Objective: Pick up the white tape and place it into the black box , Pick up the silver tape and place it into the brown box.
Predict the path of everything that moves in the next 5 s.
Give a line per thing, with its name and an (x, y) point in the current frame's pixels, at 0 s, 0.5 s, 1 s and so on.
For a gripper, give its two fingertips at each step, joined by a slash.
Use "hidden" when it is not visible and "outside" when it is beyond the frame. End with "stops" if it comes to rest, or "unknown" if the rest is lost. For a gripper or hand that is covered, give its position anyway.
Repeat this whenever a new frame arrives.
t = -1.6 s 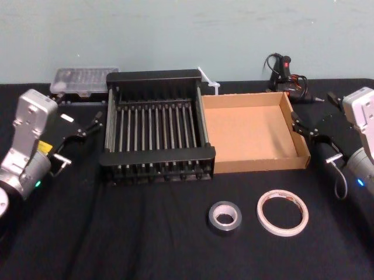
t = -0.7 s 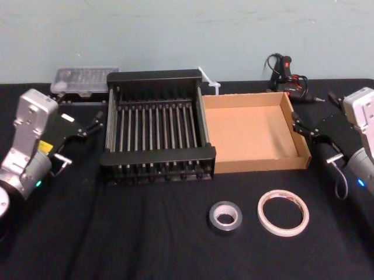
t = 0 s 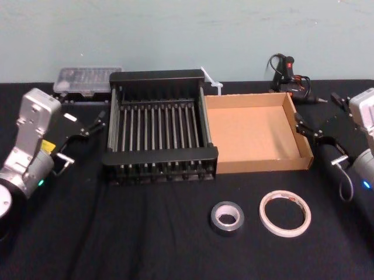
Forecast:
robot's right gripper: (299, 114)/(333, 97) (311, 121)/(345, 105) (314, 153)/(346, 136) (304, 182)/(334, 164) (292, 194)/(319, 176) (287, 199)/(314, 181) (287, 202)/(314, 184) (286, 204)/(312, 186) (286, 205)/(312, 187) (287, 203)/(309, 188) (294, 199)/(304, 192)

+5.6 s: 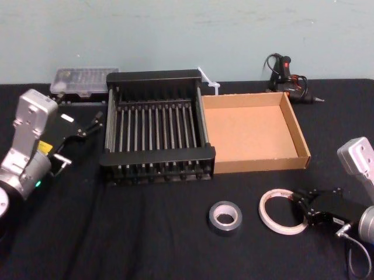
white tape roll: (284, 212) (286, 203) (289, 186) (285, 158) (265, 139) (238, 124) (210, 116) (190, 114) (182, 118) (181, 128) (179, 135)
robot's right gripper: (299, 197)/(302, 195) (299, 196)/(301, 194) (306, 173)/(309, 172) (304, 147)/(307, 145) (284, 124)/(286, 122) (253, 107)/(256, 105) (224, 101)/(227, 99) (202, 98)/(205, 96) (195, 97)/(197, 95) (192, 98)/(199, 92) (186, 103)/(204, 87)

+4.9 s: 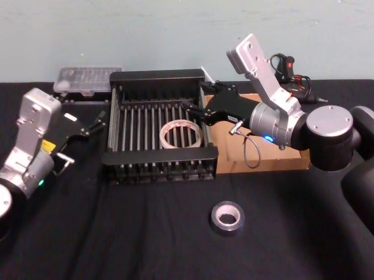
robot's right gripper: (186, 102)/(203, 88) (183, 106)/(208, 85) (189, 103)/(215, 83) (219, 120)/(245, 98) (234, 164)/(258, 140) (234, 196)/(255, 171) (228, 210)/(249, 185) (226, 212)/(246, 188) (225, 215)/(245, 191) (225, 215)/(245, 190) (227, 211)/(242, 194)

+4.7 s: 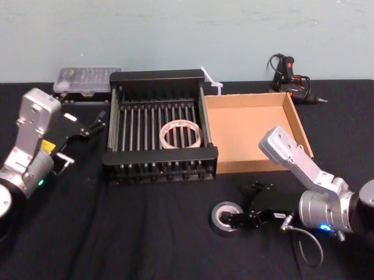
silver tape roll: (226, 219) (228, 216) (230, 214) (237, 193) (244, 168) (251, 143) (251, 132) (250, 131) (251, 136) (250, 140) (248, 142)
robot's right gripper: (225, 214)/(245, 191) (230, 209)/(240, 196) (234, 204)/(238, 200) (235, 203)/(239, 198) (246, 173)/(250, 169) (258, 136)/(263, 132) (258, 125)/(264, 122) (259, 125)/(264, 122) (253, 127)/(266, 120) (247, 131)/(273, 117) (246, 132)/(274, 116)

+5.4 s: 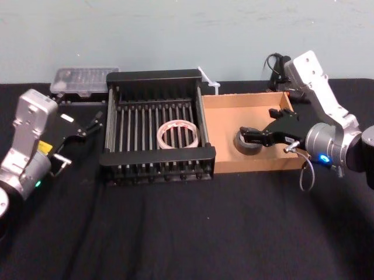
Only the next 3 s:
robot's right gripper: (247, 131)/(274, 116) (270, 101)/(304, 87) (284, 112)/(320, 99) stops

